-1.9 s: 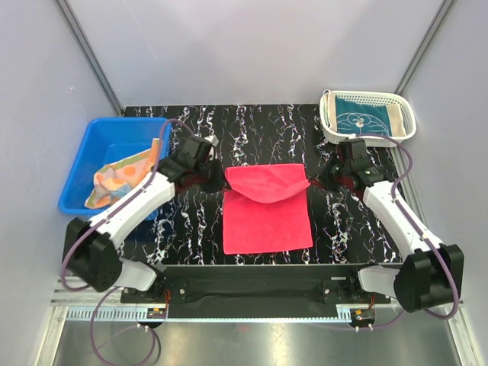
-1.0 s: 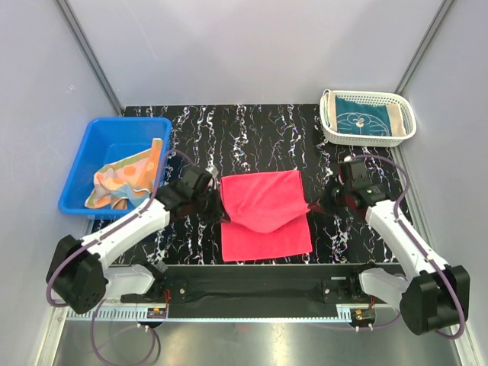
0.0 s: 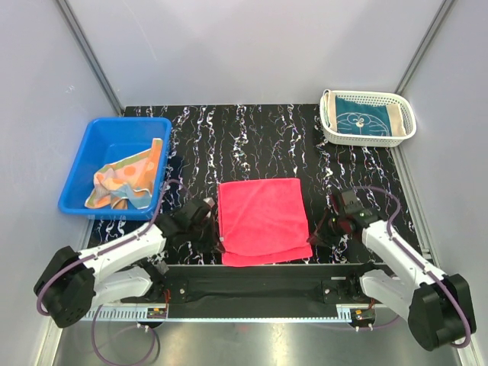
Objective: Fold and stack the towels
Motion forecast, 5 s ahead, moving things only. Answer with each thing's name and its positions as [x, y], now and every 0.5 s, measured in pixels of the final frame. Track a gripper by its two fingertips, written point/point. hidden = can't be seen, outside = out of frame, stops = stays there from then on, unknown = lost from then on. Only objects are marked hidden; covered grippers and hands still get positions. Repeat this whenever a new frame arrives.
robot's left gripper: [224, 250]/[224, 250] [228, 248]/[228, 248] [219, 268]/[224, 267] [210, 208]/[222, 205] [221, 199]/[230, 197] [218, 197]/[227, 196] [218, 196]/[226, 194] [219, 198]/[223, 197] [218, 190]/[218, 190] [211, 188]/[220, 187] [216, 186]/[227, 185]
robot's right gripper: [308, 241]/[308, 241] [313, 234]/[313, 234] [313, 252]/[317, 255] [306, 230]/[309, 232] [300, 228]/[301, 229] [300, 231]/[302, 232] [300, 232]/[301, 232] [300, 231]/[301, 232] [301, 232]/[301, 232] [301, 227]/[304, 229] [293, 179]/[301, 181]

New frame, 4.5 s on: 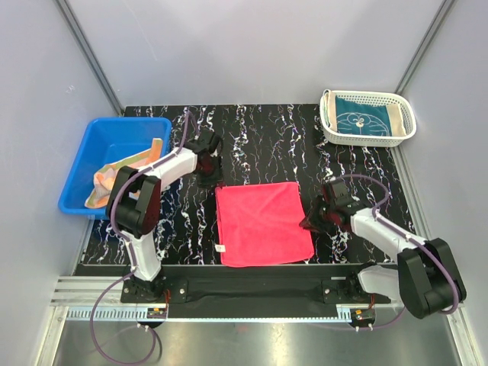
red towel: [262, 225] [262, 225] [263, 224] [263, 223] [264, 221] [262, 216] [262, 216] [262, 214] [265, 201] [263, 141] [268, 175]
robot's left gripper: [211, 188]/[221, 186] [216, 185]/[227, 184] [215, 182]/[225, 183] [214, 188]/[223, 189] [223, 184]/[223, 184] [218, 173]/[225, 174] [219, 174]/[226, 175] [224, 174]/[224, 174] [223, 162]/[223, 162] [208, 111]/[208, 111] [210, 161]/[210, 161]
robot's right gripper: [301, 225]/[304, 227] [294, 178]/[301, 179] [290, 184]/[293, 184] [297, 183]/[298, 183] [297, 180]/[301, 180] [299, 173]/[305, 172] [298, 180]/[301, 179] [298, 181]/[301, 181] [307, 163]/[307, 163] [320, 115]/[320, 115] [325, 153]/[325, 153]

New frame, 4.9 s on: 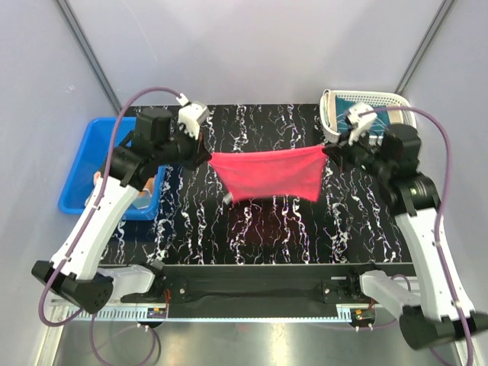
red towel: [269, 173] [264, 188] [262, 186] stops
robot's left gripper: [210, 155]/[210, 155] [220, 157]/[220, 157] [203, 137]/[215, 139] [218, 188]/[227, 188] [221, 209]/[231, 209] [220, 208]/[227, 208] [221, 210]/[227, 209] [224, 207]/[226, 207] [221, 208]/[228, 207] [225, 207]/[228, 206] [226, 207]/[226, 207]
robot's right gripper: [324, 148]/[324, 148] [305, 157]/[305, 157] [297, 135]/[307, 134] [305, 180]/[313, 183] [302, 208]/[309, 212] [302, 206]/[306, 208] [302, 206]/[305, 208] [303, 207]/[303, 207] [303, 209]/[307, 212] [301, 214]/[305, 216] [303, 214]/[303, 214]

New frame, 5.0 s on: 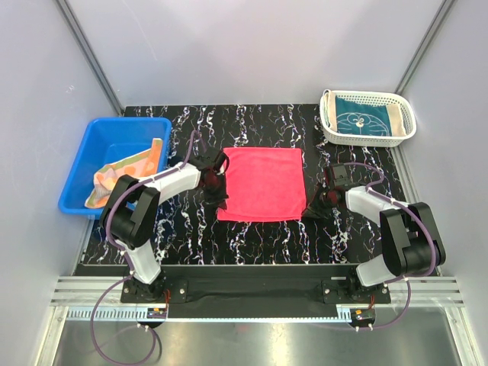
red towel: [262, 185] [261, 184] [260, 166] [260, 167] [259, 168] [259, 170] [259, 176] [260, 182] [260, 188] [259, 189] [257, 198]
robot's left gripper: [226, 207]/[226, 207] [222, 174]/[222, 174] [218, 108]/[218, 108] [222, 91]/[222, 91] [221, 85]/[221, 85] [216, 119]/[216, 119] [218, 166]/[218, 166] [219, 199]/[219, 199] [218, 194]/[218, 194] [214, 180]/[214, 180] [214, 226]/[214, 226]
robot's right gripper: [303, 214]/[303, 214] [301, 175]/[301, 175] [293, 106]/[293, 106] [295, 90]/[295, 90] [296, 87]/[296, 87] [297, 116]/[297, 116] [299, 162]/[299, 162] [302, 194]/[302, 194] [302, 192]/[302, 192] [300, 179]/[300, 179] [300, 215]/[300, 215]

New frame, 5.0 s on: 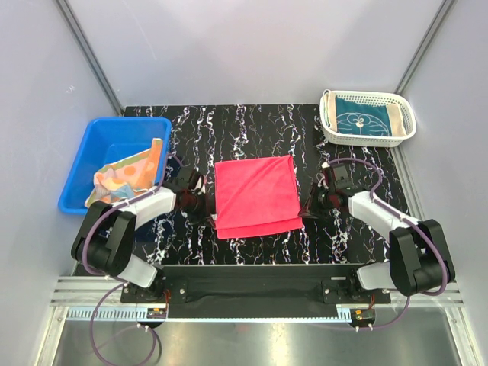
robot's left gripper: [214, 225]/[214, 225] [222, 214]/[222, 214] [217, 238]/[217, 238] [208, 232]/[217, 229] [203, 170]/[214, 168] [207, 169]/[217, 168] [211, 165]/[211, 165] [209, 164]/[217, 164] [214, 165]/[222, 166] [217, 166]/[223, 167] [219, 166]/[224, 167]
robot's right gripper: [300, 214]/[300, 214] [305, 207]/[305, 207] [304, 230]/[304, 230] [302, 221]/[309, 225] [285, 166]/[292, 166] [289, 165]/[294, 166] [292, 164]/[292, 164] [292, 158]/[299, 158] [290, 160]/[295, 159] stops

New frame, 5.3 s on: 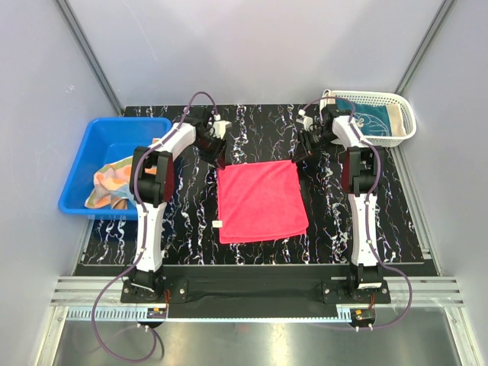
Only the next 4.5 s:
red towel: [261, 203] [261, 203] [261, 198] [265, 141] [271, 154] [264, 181] [257, 183] [260, 174] [262, 181] [262, 185]
robot's left gripper: [218, 167]/[224, 168] [219, 169]/[219, 169] [218, 169]/[218, 169] [214, 125]/[214, 125] [215, 140]/[215, 140] [219, 164]/[219, 164] [217, 145]/[217, 145] [216, 147]/[216, 147] [224, 165]/[224, 165] [221, 186]/[221, 186]
robot's right gripper: [292, 162]/[295, 162] [294, 163]/[294, 163] [294, 160]/[294, 160] [310, 108]/[310, 108] [325, 130]/[325, 130] [313, 155]/[313, 155] [295, 143]/[295, 143] [297, 144]/[297, 144] [302, 156]/[302, 156] [305, 171]/[305, 171]

